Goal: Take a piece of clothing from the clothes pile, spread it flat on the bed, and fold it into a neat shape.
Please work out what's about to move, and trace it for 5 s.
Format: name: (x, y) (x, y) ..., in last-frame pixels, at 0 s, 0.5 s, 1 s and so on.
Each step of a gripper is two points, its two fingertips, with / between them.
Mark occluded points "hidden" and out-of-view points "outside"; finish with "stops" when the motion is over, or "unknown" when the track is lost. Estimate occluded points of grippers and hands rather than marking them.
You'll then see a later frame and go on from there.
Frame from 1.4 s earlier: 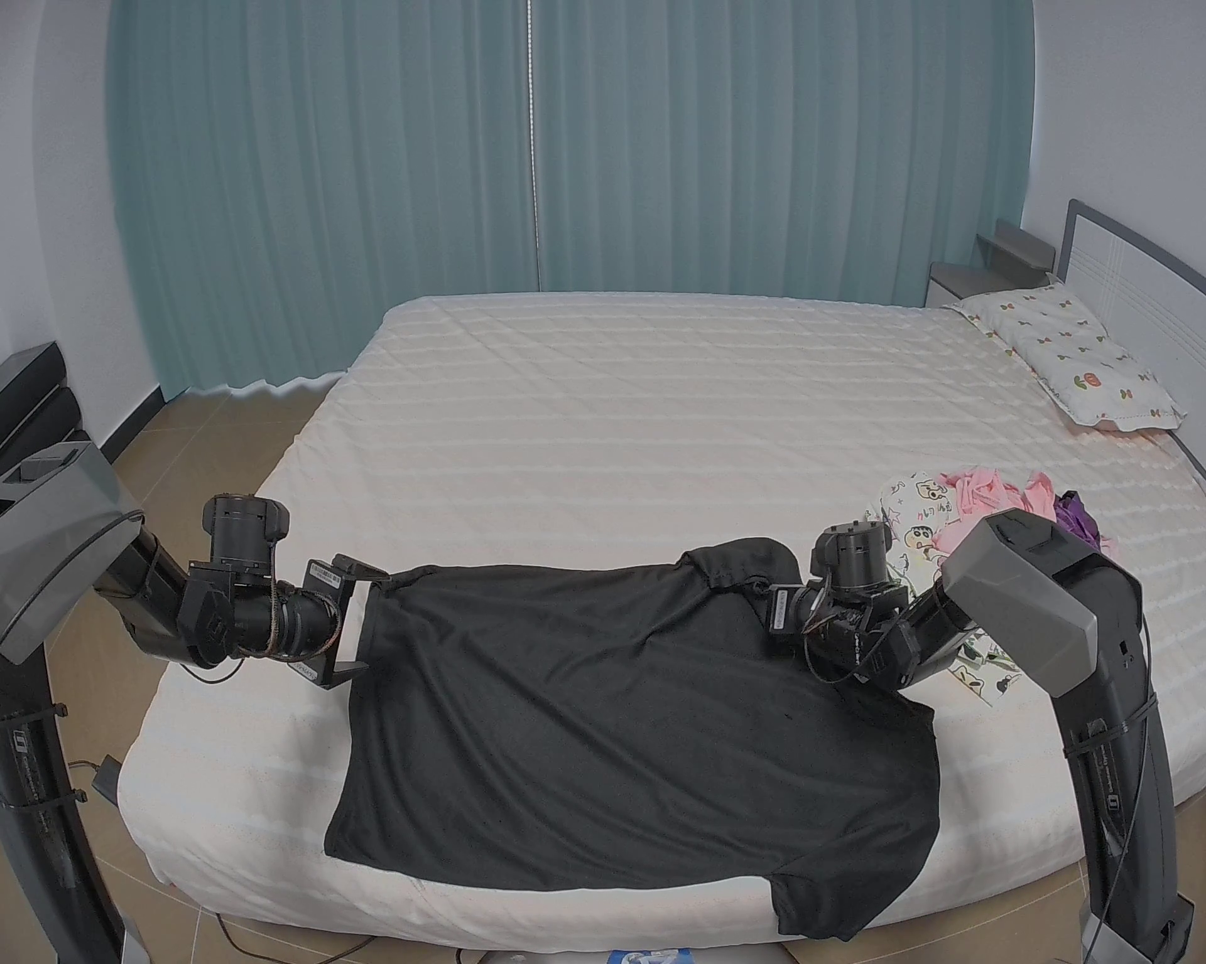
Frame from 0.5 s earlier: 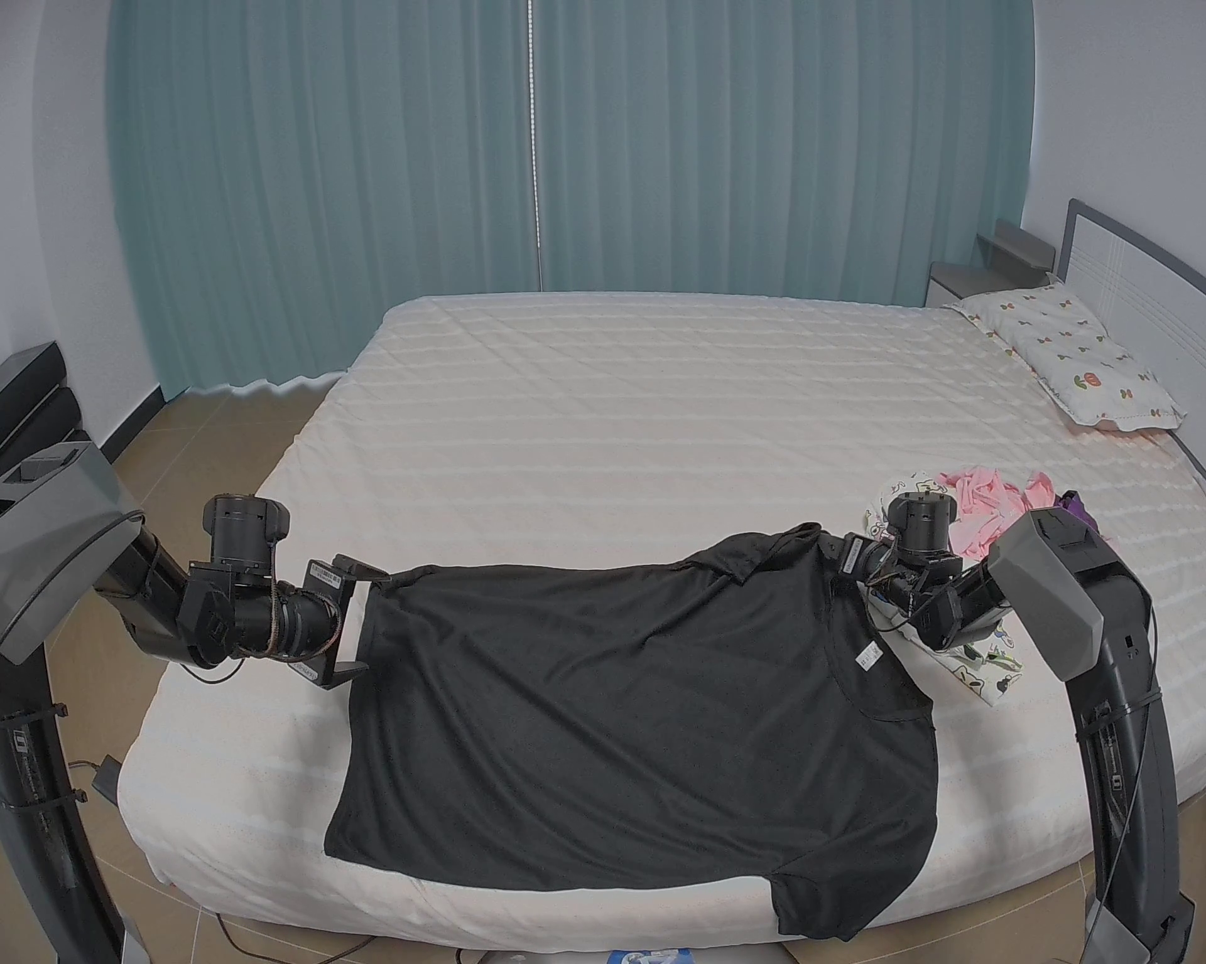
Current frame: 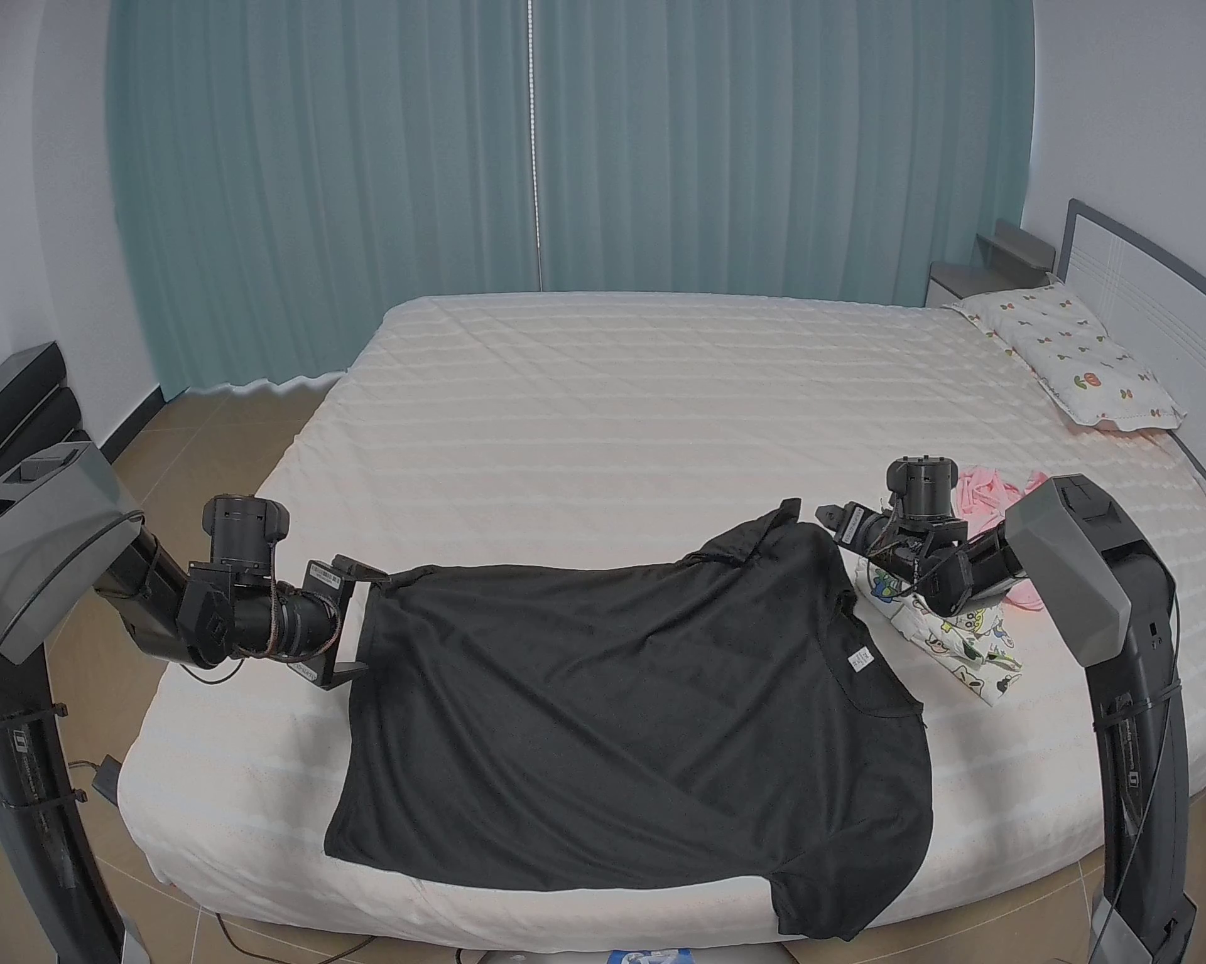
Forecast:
black T-shirt: (644, 721) (644, 721) (644, 721) (644, 721) (644, 721) (644, 721) (644, 720) (644, 716) (643, 678) stops
robot's left gripper: (366, 663)/(387, 579) (366, 663)/(387, 579) (366, 663)/(387, 579) (366, 663)/(387, 579) (366, 664)/(387, 580) (365, 667)/(387, 583) (365, 673)/(387, 589) (358, 697)/(389, 616) (339, 757)/(391, 692) (324, 805)/(395, 766) (343, 792)/(408, 757)
robot's right gripper: (827, 508)/(885, 536) (826, 492)/(878, 532) (745, 495)/(796, 542) (724, 520)/(772, 569) (722, 518)/(766, 568) (717, 457)/(754, 507) (754, 456)/(795, 508) (800, 538)/(853, 584) (867, 641)/(920, 681) (897, 694)/(943, 734) (896, 697)/(941, 739)

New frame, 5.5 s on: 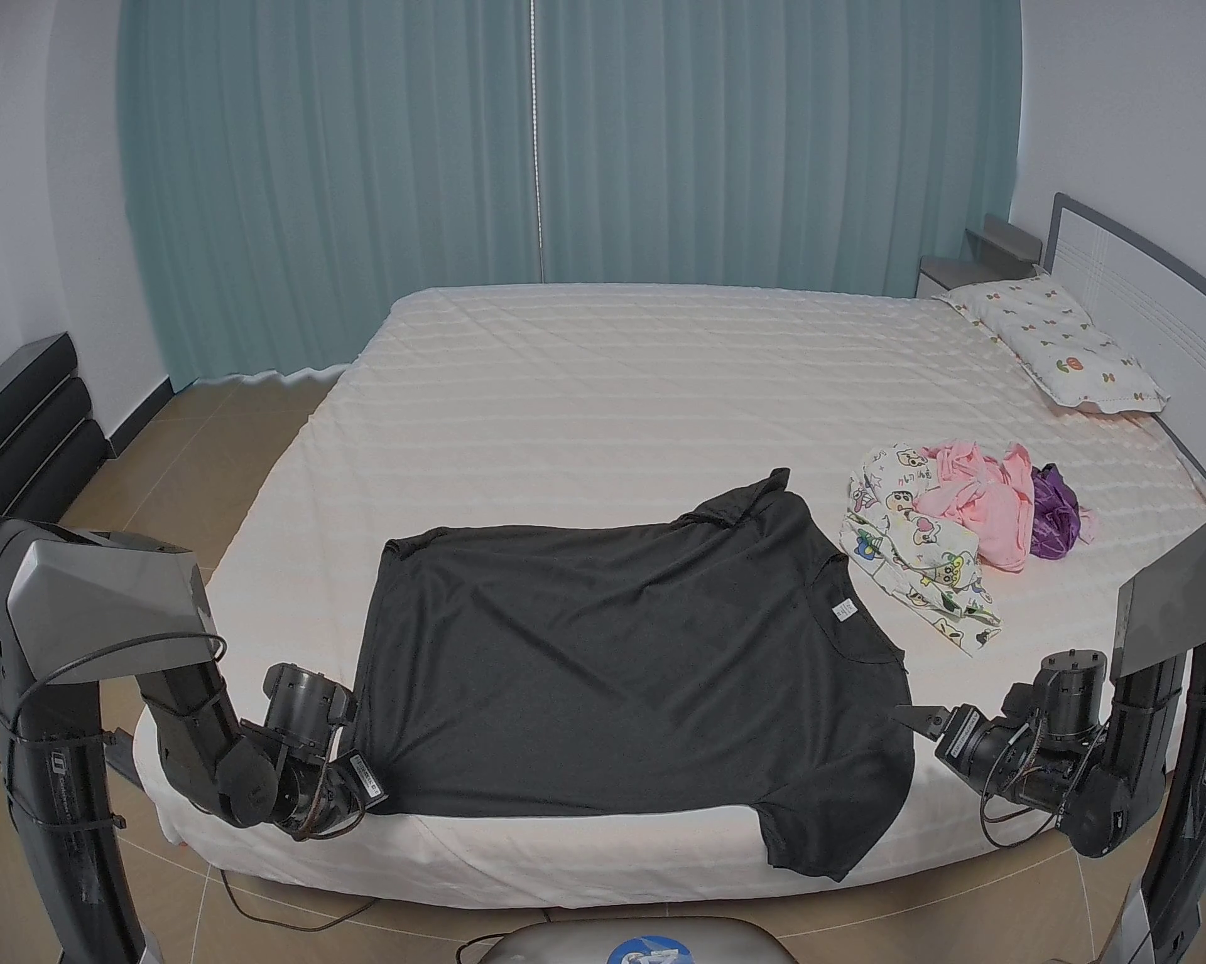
robot's left gripper: (356, 805)/(360, 803) (345, 814)/(349, 811) (358, 796)/(362, 794) (368, 803)/(372, 800) (366, 803)/(370, 800) (362, 792)/(366, 789) (366, 783)/(370, 779) (366, 774)/(369, 770) stops
robot's right gripper: (899, 710)/(944, 750) (898, 735)/(947, 768) (879, 731)/(934, 752) (876, 727)/(925, 751) (880, 720)/(903, 731) (904, 675)/(906, 677) (869, 619)/(891, 636) (869, 684)/(915, 718) (852, 769)/(905, 789) (832, 782)/(889, 797) (833, 793)/(891, 807)

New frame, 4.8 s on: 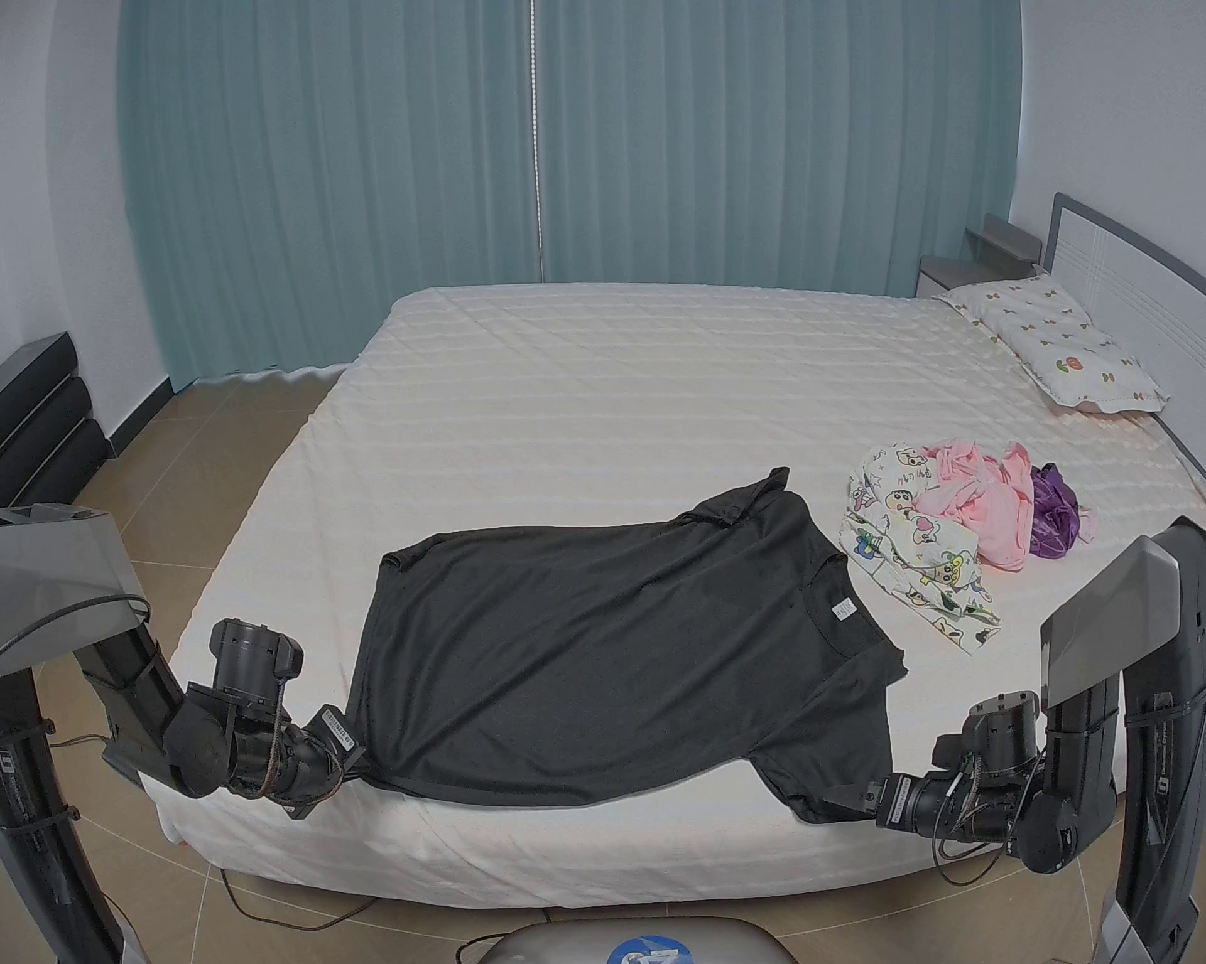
black T-shirt: (627, 657) (627, 657) (630, 656) (634, 661) (632, 675) (627, 688) (624, 694) (621, 682) (618, 666) (616, 656) (615, 667)
robot's left gripper: (365, 769)/(368, 765) (365, 769)/(368, 765) (361, 770)/(365, 767) (339, 765)/(343, 761) (338, 818)/(343, 816) (333, 872)/(339, 871) (339, 842)/(344, 841) (322, 756)/(327, 754) stops
robot's right gripper: (831, 790)/(888, 804) (837, 789)/(886, 801) (885, 806)/(888, 807) (908, 818)/(912, 818) (932, 821)/(936, 821) (951, 839)/(954, 838) (952, 807)/(956, 806) (951, 690)/(954, 691) (951, 656)/(954, 656) (944, 638)/(947, 638) (937, 630)/(940, 630)

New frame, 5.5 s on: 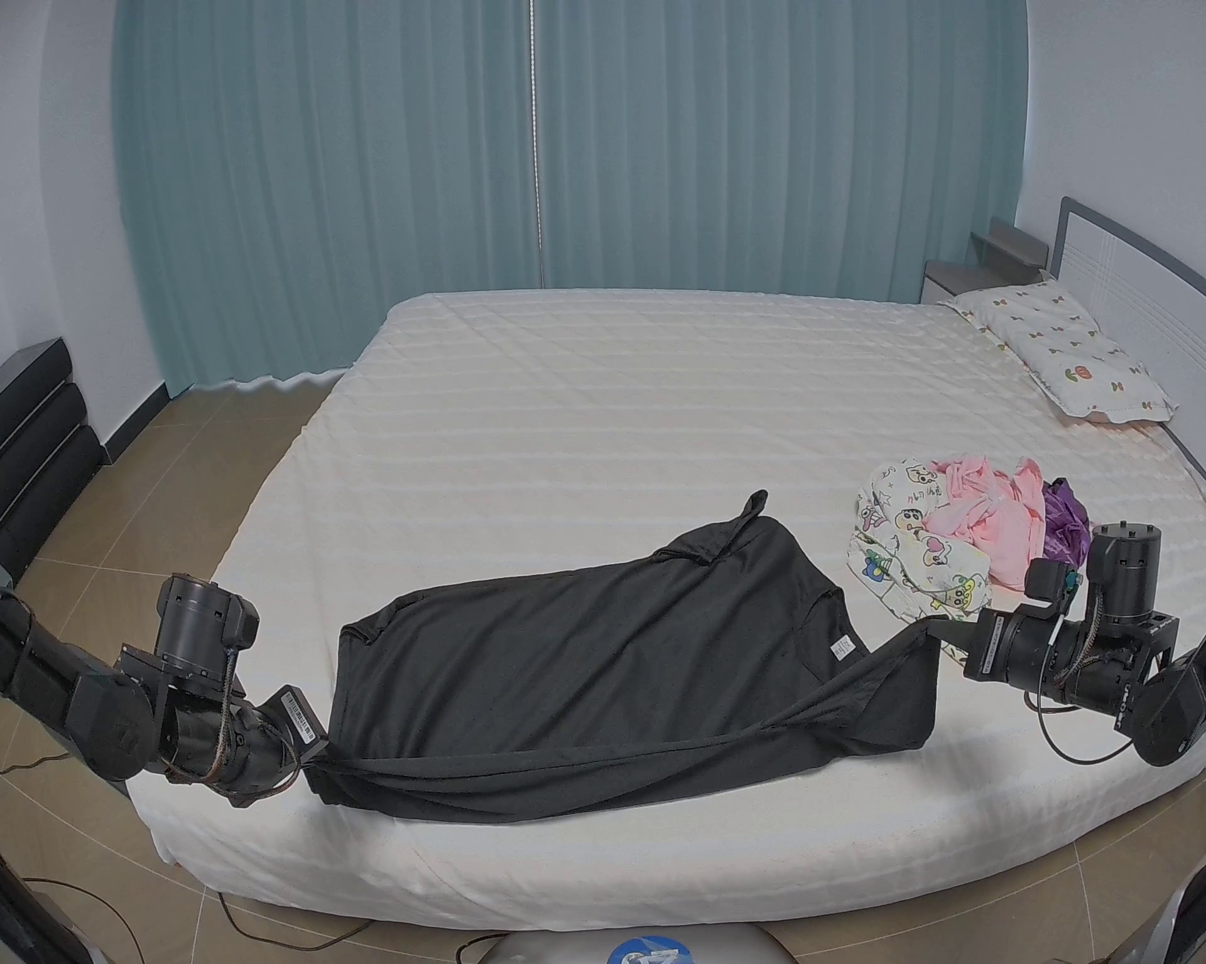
robot's left gripper: (320, 756)/(324, 752) (328, 745)/(332, 742) (348, 726)/(352, 722) (348, 731)/(369, 714) (321, 756)/(382, 704) (318, 757)/(379, 704) (320, 755)/(379, 699) (315, 754)/(372, 697) (316, 756)/(372, 697) (315, 757)/(371, 699) (310, 750)/(363, 690)
robot's right gripper: (934, 620)/(937, 620) (914, 598)/(917, 599) (885, 594)/(889, 595) (869, 597)/(873, 598) (888, 653)/(891, 654) (876, 714)/(938, 720) (857, 662)/(912, 688) (834, 673)/(886, 701) (827, 663)/(871, 688) (857, 659)/(860, 661) (870, 650)/(872, 652)

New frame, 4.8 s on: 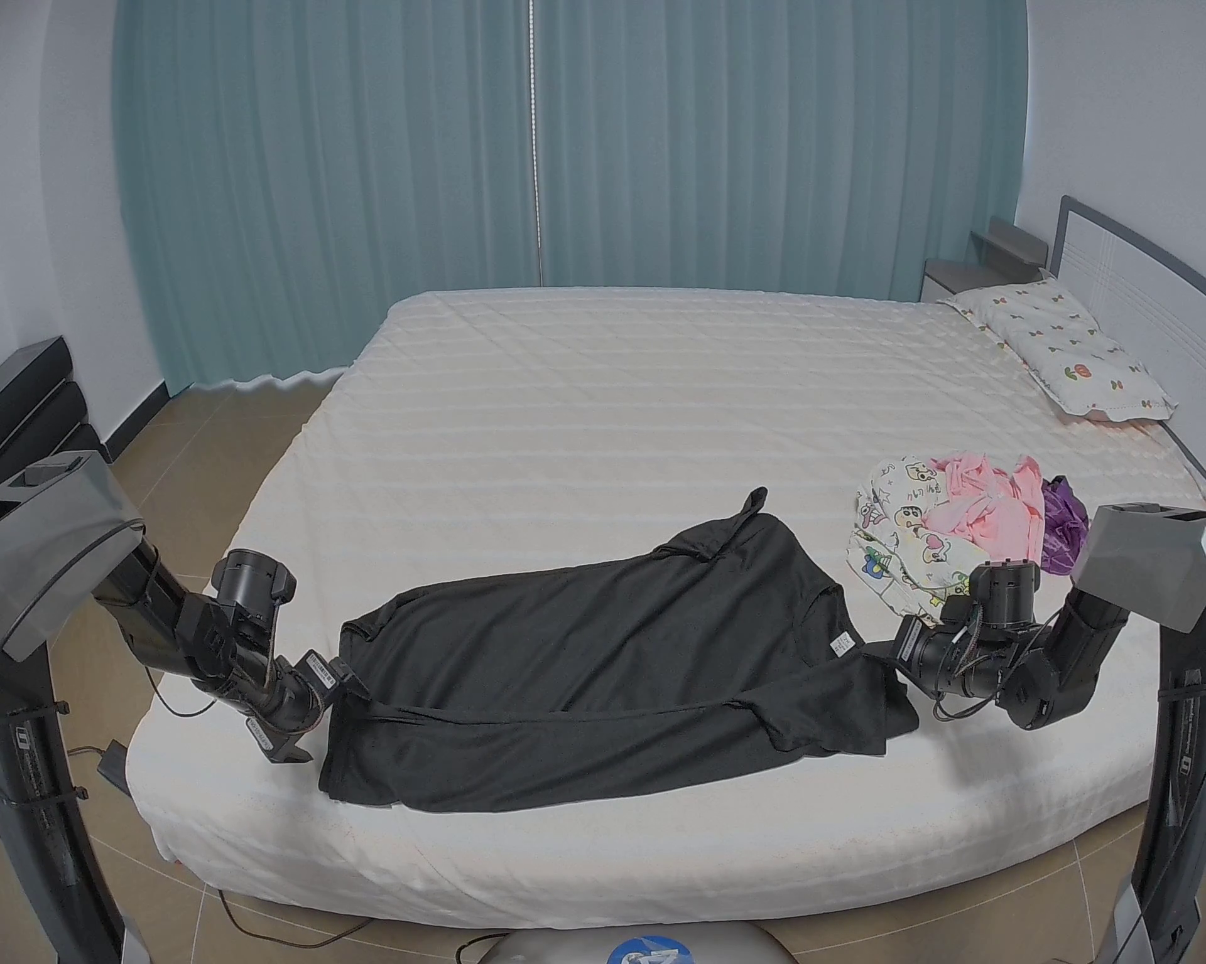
robot's left gripper: (311, 753)/(365, 694) (316, 738)/(367, 676) (336, 714)/(384, 648) (355, 705)/(375, 684) (345, 705)/(348, 701) (332, 702)/(335, 698) (315, 691)/(318, 687) (322, 694)/(325, 690) (336, 697)/(339, 693) (323, 720)/(359, 678) (316, 743)/(363, 679)
robot's right gripper: (870, 645)/(873, 647) (867, 654)/(870, 656) (863, 658)/(865, 660) (862, 658)/(865, 659) (865, 637)/(867, 639) (868, 630)/(870, 631) (881, 628)/(884, 630) (873, 630)/(875, 631) (863, 641)/(865, 643) (845, 645)/(864, 658) (877, 601)/(907, 643)

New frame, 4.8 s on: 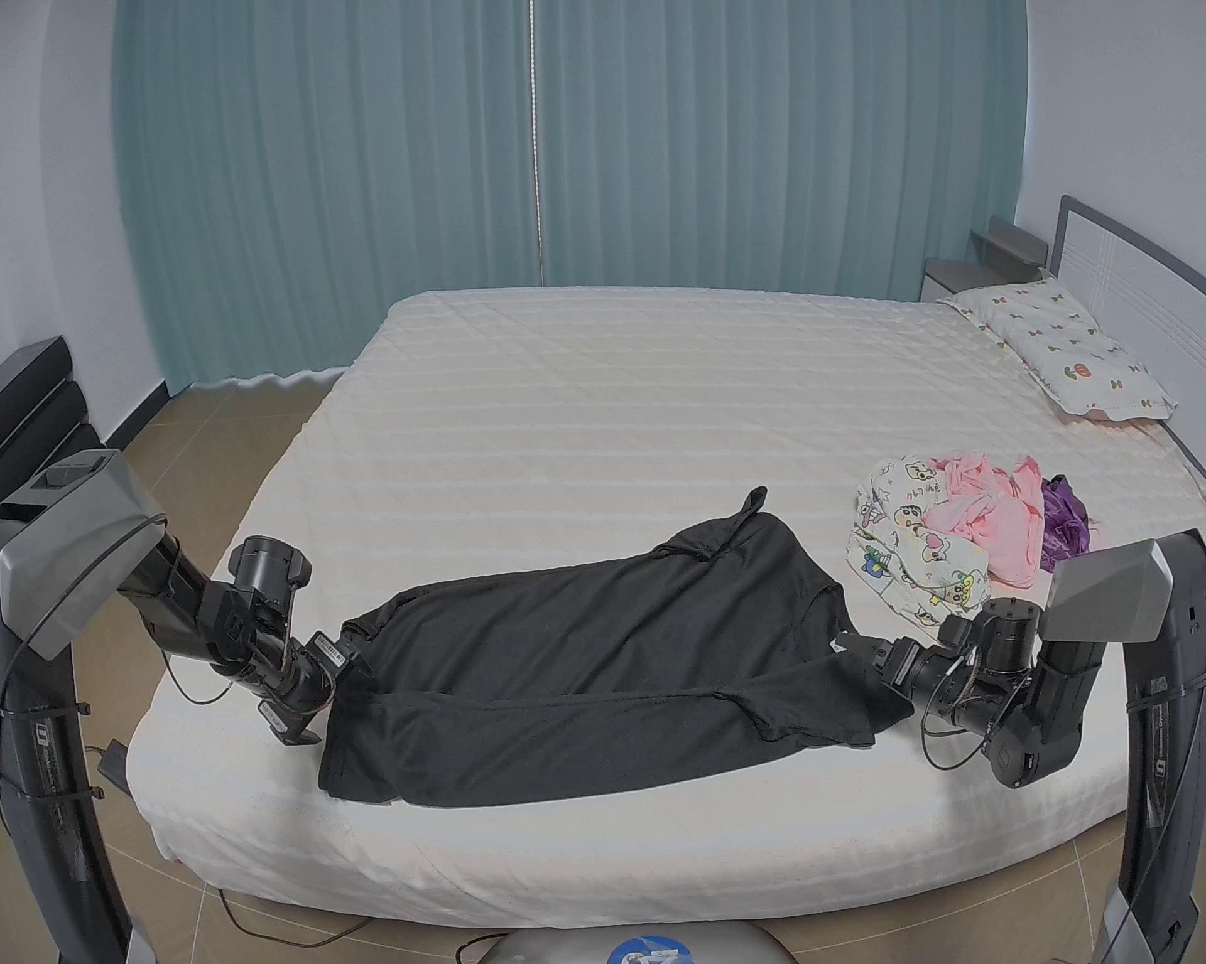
black T-shirt: (612, 670) (612, 681) (614, 703) stops
robot's left gripper: (320, 737)/(369, 676) (310, 738)/(354, 667) (306, 730)/(348, 659) (304, 659)/(347, 591) (333, 663)/(383, 605) (343, 666)/(396, 611) (355, 641)/(401, 583) (333, 637)/(370, 574) (327, 626)/(360, 558) (311, 627)/(348, 564) (323, 604)/(365, 553)
robot's right gripper: (848, 629)/(887, 658) (896, 583)/(922, 629) (891, 587)/(917, 632) (877, 594)/(904, 639) (868, 604)/(899, 645) (863, 607)/(894, 647) (861, 607)/(892, 647) (862, 608)/(893, 648) (861, 610)/(892, 649) (860, 612)/(892, 651) (854, 618)/(887, 655)

